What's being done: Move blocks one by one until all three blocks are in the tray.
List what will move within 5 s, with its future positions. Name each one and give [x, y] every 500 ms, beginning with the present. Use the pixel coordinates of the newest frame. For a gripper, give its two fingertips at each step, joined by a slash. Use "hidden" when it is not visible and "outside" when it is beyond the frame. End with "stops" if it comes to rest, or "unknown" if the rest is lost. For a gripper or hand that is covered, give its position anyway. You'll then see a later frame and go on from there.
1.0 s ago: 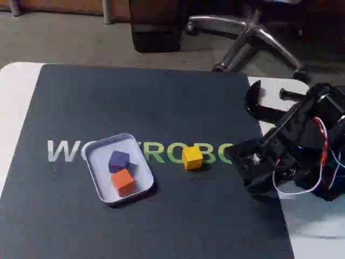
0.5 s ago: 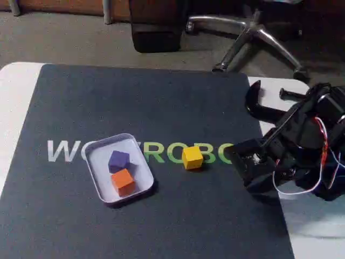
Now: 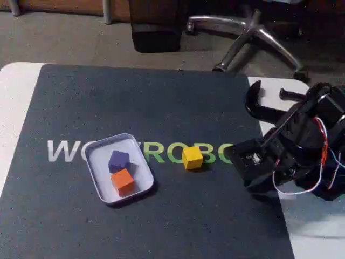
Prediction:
gripper: [247, 188]/[250, 192] [247, 187]/[250, 192] [237, 158]/[237, 159] [218, 147]/[219, 153] [209, 145]/[212, 162] [212, 141]/[218, 166] [226, 132]/[234, 159] [217, 134]/[223, 160] [203, 139]/[204, 163] [187, 144]/[187, 168] [187, 147]/[190, 171]

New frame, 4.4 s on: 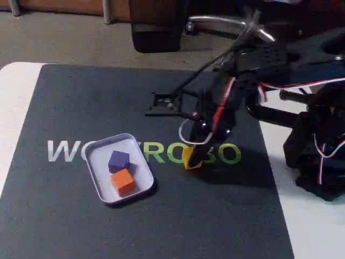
yellow cube: [192, 158] [192, 155] [191, 153] [184, 150] [154, 138] [126, 130] [113, 129] [113, 131] [111, 144] [111, 148] [111, 148]
gripper: [190, 144]/[190, 167] [187, 147]/[189, 171] [188, 149]/[193, 166] [191, 149]/[195, 161] [168, 141]/[168, 153] [127, 132]/[121, 141] [120, 130]/[113, 138] [120, 131]/[112, 140] [120, 131]/[108, 145] [135, 128]/[126, 145] [175, 123]/[178, 146]

